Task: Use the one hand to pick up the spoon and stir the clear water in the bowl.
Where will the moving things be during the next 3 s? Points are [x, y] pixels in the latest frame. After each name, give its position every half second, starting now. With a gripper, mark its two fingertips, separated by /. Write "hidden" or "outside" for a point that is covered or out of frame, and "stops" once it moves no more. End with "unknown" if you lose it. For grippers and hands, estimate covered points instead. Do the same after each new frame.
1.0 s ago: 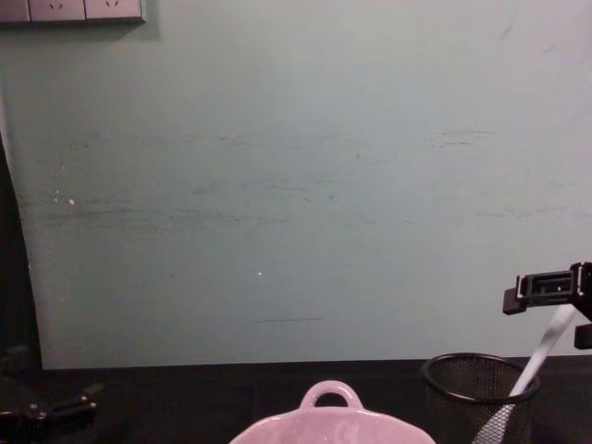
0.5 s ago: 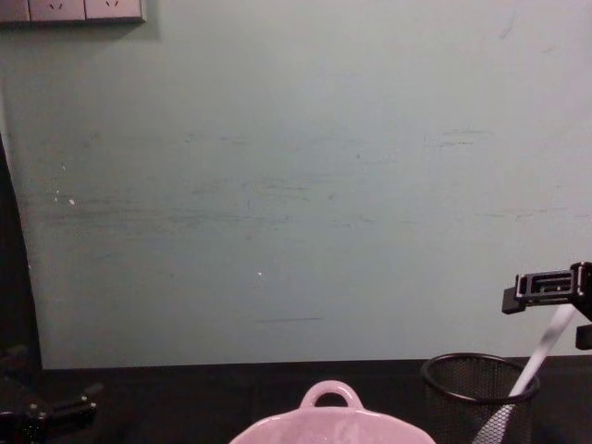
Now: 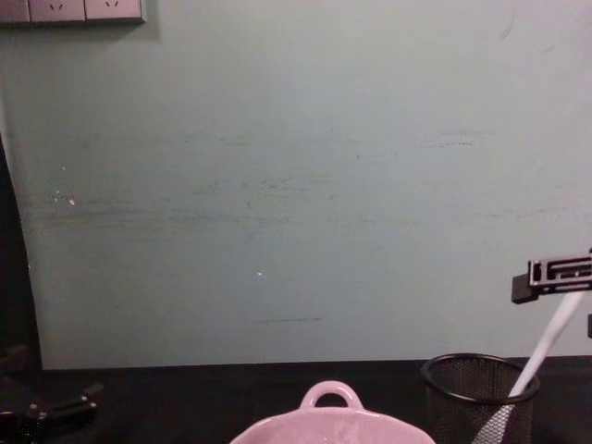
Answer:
robot's right gripper: [518, 292]/[590, 323] [557, 296]/outside outside outside outside outside outside

